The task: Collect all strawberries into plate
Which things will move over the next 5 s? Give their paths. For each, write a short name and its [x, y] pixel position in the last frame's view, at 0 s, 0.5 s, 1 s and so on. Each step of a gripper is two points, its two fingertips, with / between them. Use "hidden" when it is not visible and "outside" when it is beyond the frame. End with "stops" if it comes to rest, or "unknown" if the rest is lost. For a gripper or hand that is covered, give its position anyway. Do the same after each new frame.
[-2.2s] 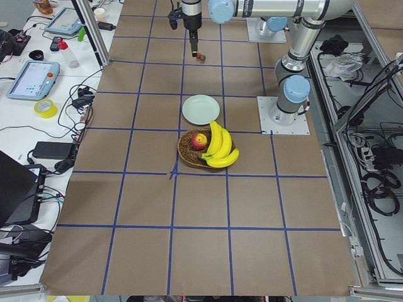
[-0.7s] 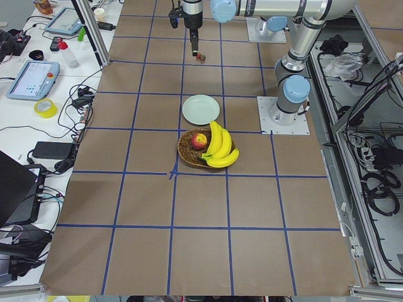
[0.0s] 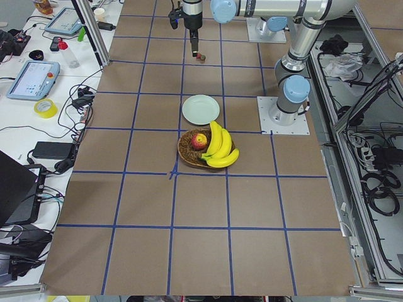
red strawberry: [199, 56] [199, 56] [199, 56] [199, 56] [199, 56] [199, 56] [200, 60] [200, 66] [201, 72] stops
robot's right gripper: outside outside [190, 34]/[193, 25] [193, 56]/[197, 47] [196, 60]/[199, 51] [197, 60]/[200, 53] [195, 57]/[196, 54] [194, 62]/[195, 59] [199, 76]/[200, 73] [198, 76]/[200, 71] [195, 66]/[197, 56]

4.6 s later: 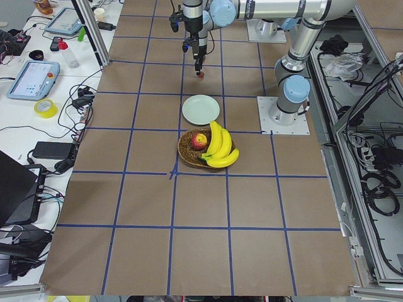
red strawberry: hidden hidden [203, 58] [203, 58] [202, 57] [202, 60] [201, 67] [200, 75] [199, 78] stops
robot's right gripper: [197, 75]/[199, 70] [195, 65]/[197, 55] [200, 60]/[201, 49] [203, 62]/[205, 52] [203, 60]/[203, 57] [200, 63]/[201, 60] [200, 70]/[203, 68] [199, 78]/[201, 76] [198, 81]/[201, 78] [188, 65]/[194, 58] [186, 33]/[189, 24]

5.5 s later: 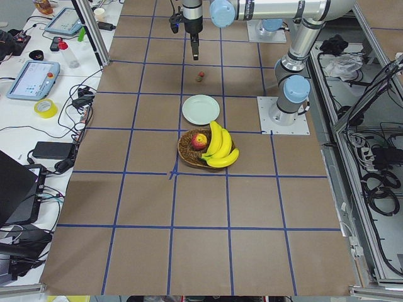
robot's right gripper: [193, 22]/[196, 13] [197, 27]/[198, 19] [197, 27]/[197, 19] [198, 28]/[197, 21] [198, 28]/[198, 24] [197, 26]/[197, 23] [194, 34]/[194, 31] [198, 56]/[199, 53] [198, 69]/[199, 66] stops

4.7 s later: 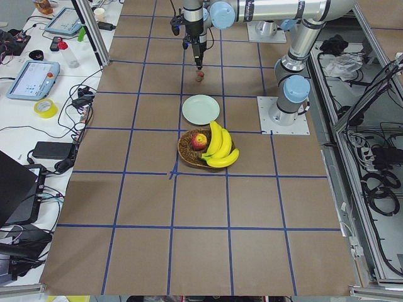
robot's left gripper: [196, 61]/[195, 49] [196, 61]/[195, 49] [196, 58]/[196, 46] [198, 54]/[201, 43] [203, 65]/[206, 54] [204, 74]/[209, 64] [203, 78]/[209, 68] [200, 81]/[207, 71] [201, 82]/[206, 75] [201, 78]/[201, 78] [198, 76]/[198, 75]
robot's right gripper: [200, 71]/[201, 67] [198, 69]/[200, 61] [189, 43]/[190, 35] [185, 9]/[185, 0] outside stops

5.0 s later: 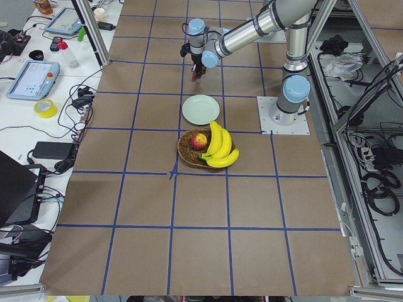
red strawberry: [195, 76] [194, 76] [194, 76] [195, 76] [195, 80] [194, 89] [193, 98] [196, 106] [201, 114] [203, 117] [205, 120]
robot's left gripper: [198, 76]/[198, 75] [194, 79]/[194, 69] [197, 79]/[192, 69] [197, 81]/[193, 74] [193, 77]/[191, 73] [188, 80]/[187, 76] [193, 102]/[194, 98] [199, 114]/[200, 109] [195, 115]/[196, 103] [192, 92]/[192, 80] [195, 76]/[196, 64]

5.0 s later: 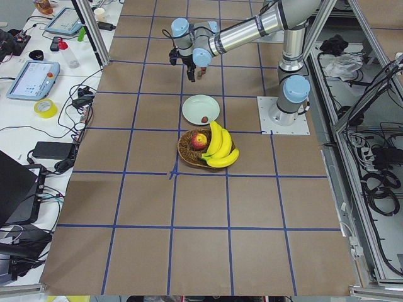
red strawberry: [203, 70] [203, 70] hidden hidden hidden hidden hidden [208, 63] stops
robot's left gripper: [195, 76]/[196, 64] [199, 77]/[201, 65] [201, 79]/[203, 68] [202, 78]/[203, 73] [202, 75]/[202, 75] [197, 71]/[197, 71] [201, 69]/[201, 62] [206, 70]/[204, 59] [206, 70]/[203, 61] [206, 69]/[204, 64] [202, 66]/[200, 61]

